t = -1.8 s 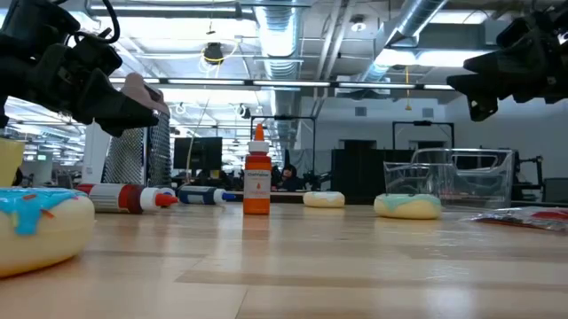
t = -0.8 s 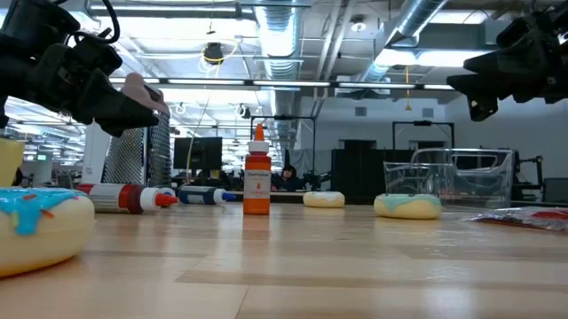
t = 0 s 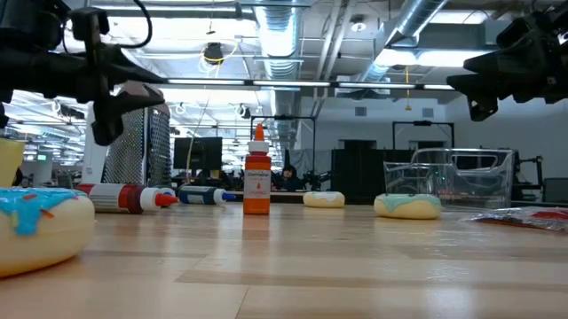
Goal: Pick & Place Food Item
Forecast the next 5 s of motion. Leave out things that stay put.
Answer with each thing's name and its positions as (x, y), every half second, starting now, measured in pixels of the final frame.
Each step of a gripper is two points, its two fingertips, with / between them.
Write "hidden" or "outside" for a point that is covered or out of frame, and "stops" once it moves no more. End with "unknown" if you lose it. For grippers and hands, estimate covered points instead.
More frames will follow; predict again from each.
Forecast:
robot's left gripper: (165, 101)/(164, 84) (169, 95)/(169, 78) (167, 71)/(165, 52) (160, 17)/outside outside outside outside outside outside outside outside
robot's right gripper: (463, 67)/(448, 82) (462, 65)/(447, 78) (460, 11)/(447, 36) outside/(456, 13) outside (329, 27)/(334, 43) (322, 123)/(329, 127) (327, 162)/(341, 163) (325, 181)/(337, 180) (323, 181)/(335, 182) (328, 191)/(340, 192)

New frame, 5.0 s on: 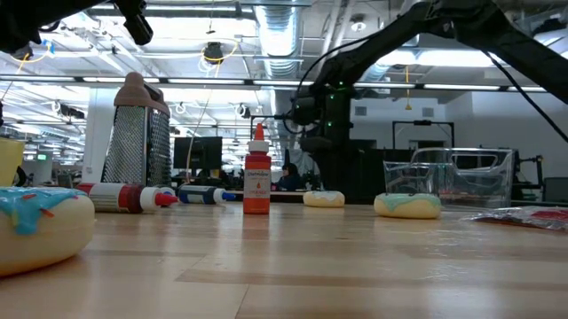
white-frosted donut: (324, 199) (324, 199) (324, 199) (324, 199) (324, 198) (324, 196) (319, 147) (350, 81) (453, 53) (566, 51) hidden
robot's right gripper: (328, 191)/(340, 192) (320, 195)/(334, 196) (322, 195)/(331, 196) (322, 200)/(333, 201) (324, 206)/(335, 207) (327, 206)/(333, 207) (312, 149)/(318, 151) (348, 91)/(359, 94) (453, 63)/(473, 64) outside outside

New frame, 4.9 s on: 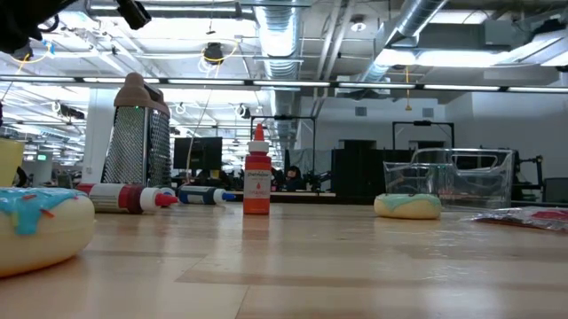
green-frosted donut: (407, 206) (407, 206) (407, 206) (407, 206) (407, 206) (407, 206) (407, 206) (407, 206) (407, 206) (407, 206) (419, 190)
robot's right gripper: outside outside outside outside outside (466, 46)/(499, 70) (370, 117)/(385, 126) (391, 179)/(403, 178) (389, 198)/(403, 194) (392, 210)/(407, 206) (389, 209)/(399, 207)

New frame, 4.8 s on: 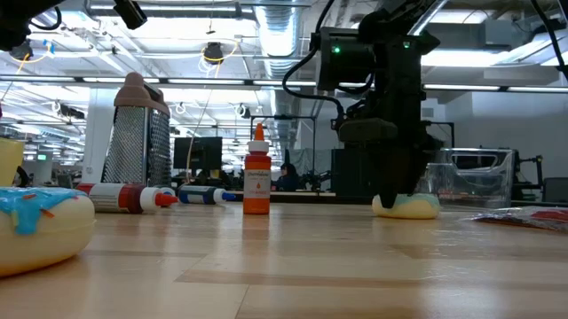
green-frosted donut: (406, 206) (439, 165) (460, 140) hidden hidden hidden hidden hidden hidden hidden hidden
robot's right gripper: (388, 209)/(401, 207) (411, 195)/(414, 195) outside/(566, 81) outside outside outside outside outside outside outside outside

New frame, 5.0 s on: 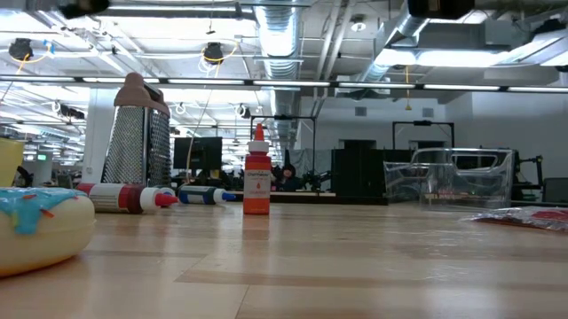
blue-frosted donut with sprinkles: (37, 230) (37, 230) (37, 230) (37, 230) (37, 230) (37, 230) (37, 230) (33, 230) (23, 193) (193, 146) (443, 70)
robot's right gripper: outside (144, 3)/(190, 43) (65, 87)/(136, 128) (22, 144)/(105, 184) (10, 171)/(95, 207) (27, 176)/(105, 208) (6, 202)/(103, 238) (3, 205)/(83, 236) outside/(61, 199) (228, 123)/(266, 137) (455, 26)/(479, 33)

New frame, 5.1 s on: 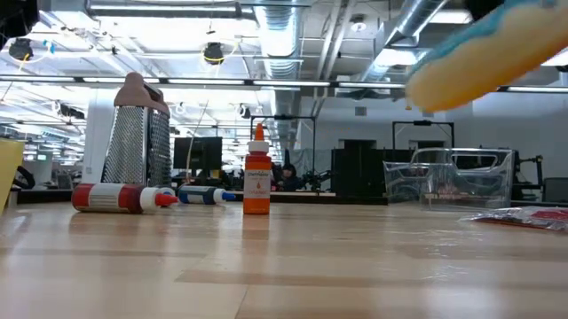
blue-frosted donut with sprinkles: (493, 55) (562, 78) hidden hidden hidden hidden hidden hidden hidden hidden hidden
robot's right gripper: (493, 26)/(516, 31) outside outside outside outside outside outside outside (363, 58)/(393, 81) (494, 173)/(511, 162) (509, 235)/(528, 204)

